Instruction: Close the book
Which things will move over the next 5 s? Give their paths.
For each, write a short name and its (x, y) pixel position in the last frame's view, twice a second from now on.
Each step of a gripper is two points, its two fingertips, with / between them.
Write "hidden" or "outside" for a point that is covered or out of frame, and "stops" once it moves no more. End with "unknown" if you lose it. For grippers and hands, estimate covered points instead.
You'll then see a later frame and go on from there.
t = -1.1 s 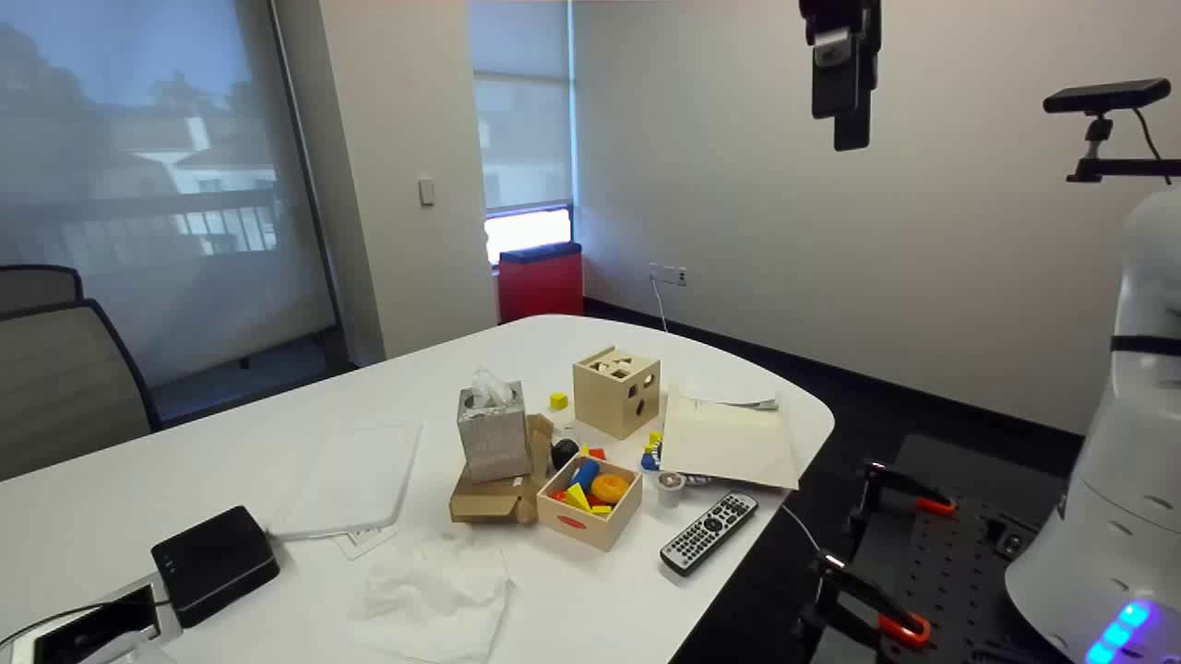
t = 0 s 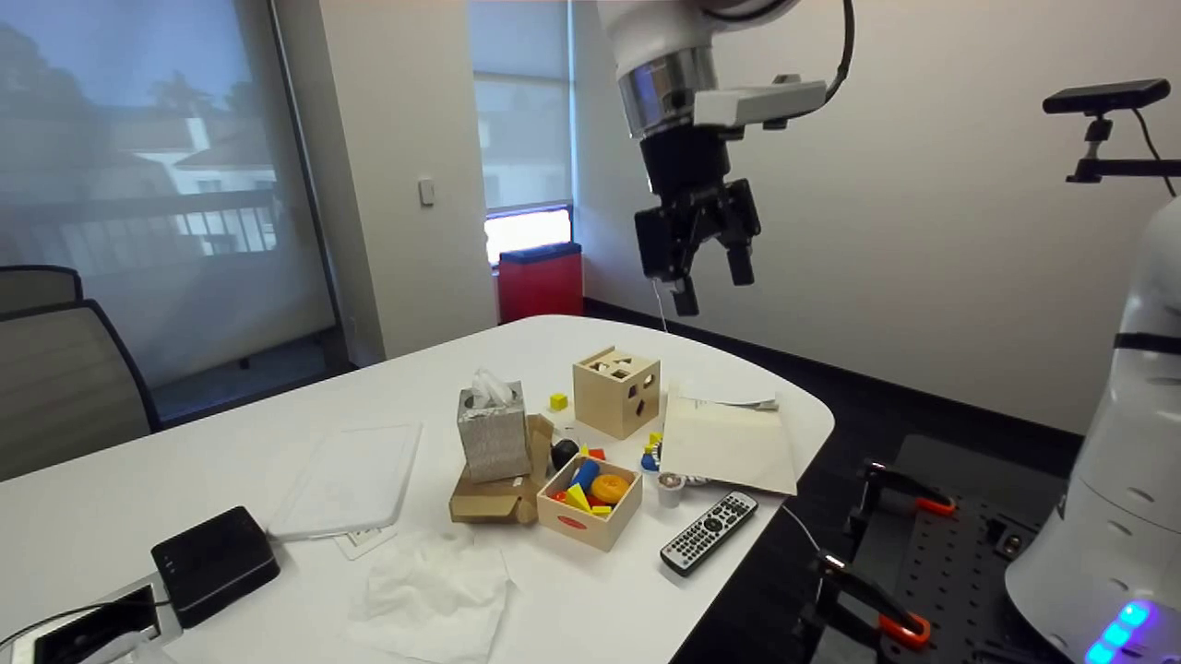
gripper: (739, 285)/(689, 312) (767, 369)/(711, 414) (780, 406)/(735, 452) (785, 409)/(760, 454) (762, 421)/(747, 462) (761, 420)/(746, 462) (741, 451)/(719, 493) (736, 473)/(706, 515) (751, 460)/(721, 502) (762, 453)/(734, 496) (762, 455)/(736, 497)

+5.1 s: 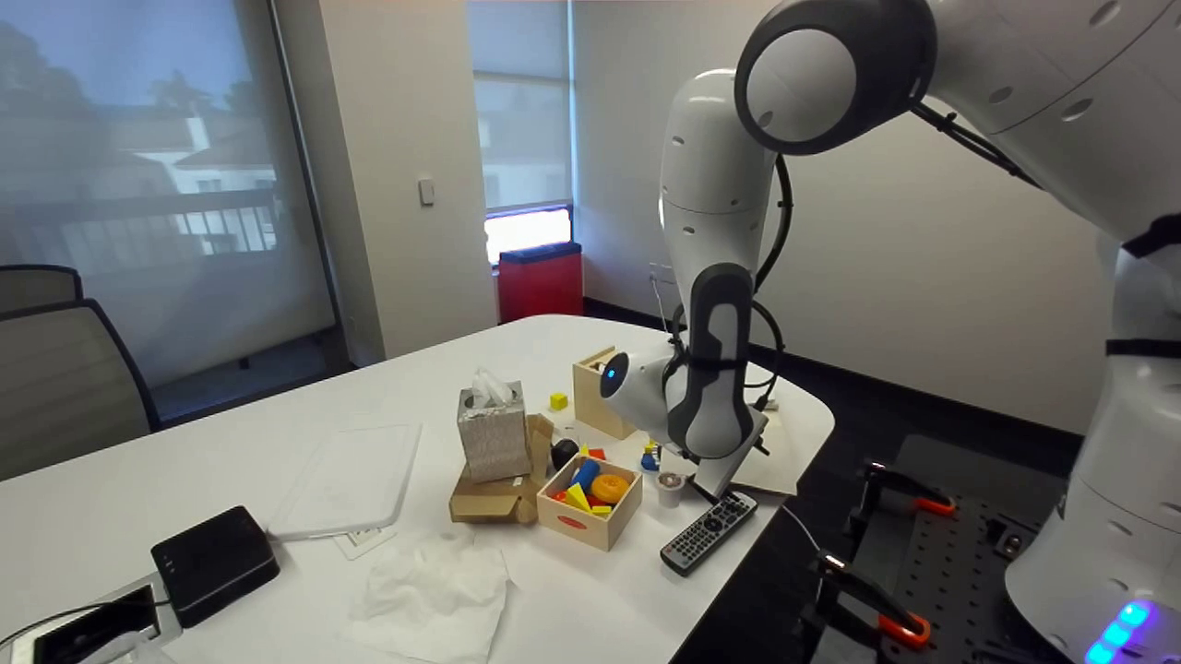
dark blue hardcover book: (727, 437) (727, 436) (727, 435) (727, 433) (726, 425) (726, 416) (726, 406) (726, 396) (724, 400) (723, 409) (723, 409)
gripper: (761, 454)/(735, 496) (754, 446)/(727, 487) (754, 445)/(728, 484) (752, 440)/(726, 479) (751, 426)/(725, 464) (752, 405)/(725, 443) (768, 374)/(739, 409) (782, 360)/(751, 389) (785, 369)/(752, 393) (788, 383)/(754, 405) (772, 378)/(739, 401)

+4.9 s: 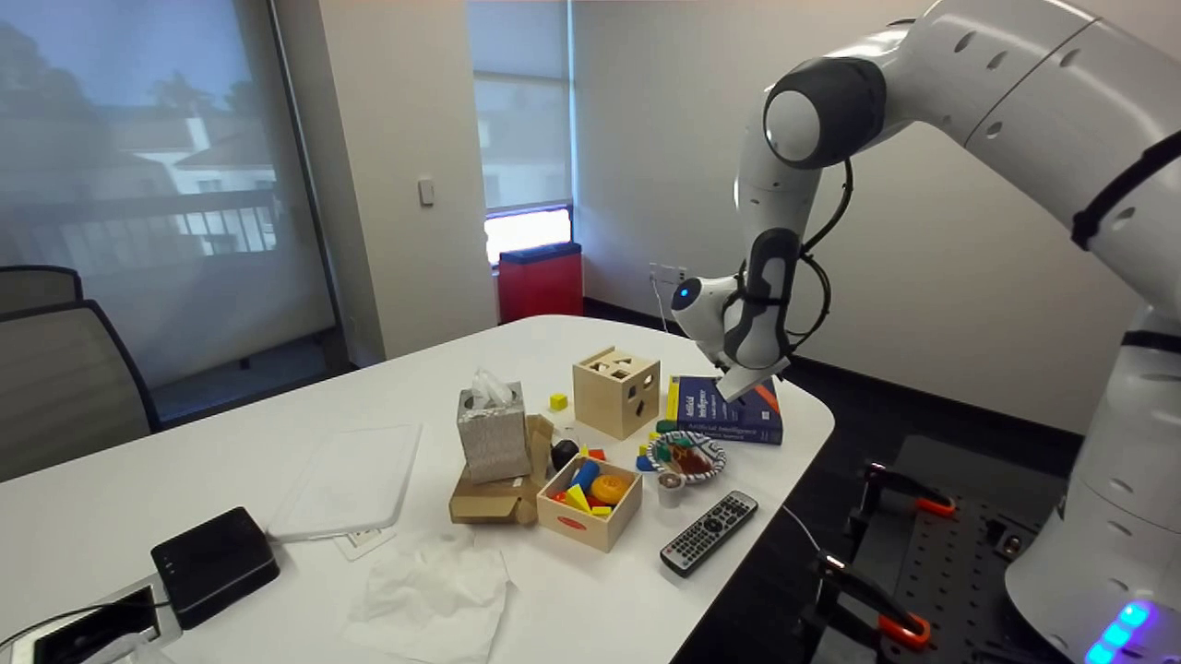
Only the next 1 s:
gripper: (777, 379)/(743, 400) (760, 380)/(727, 405) (740, 384)/(706, 412)

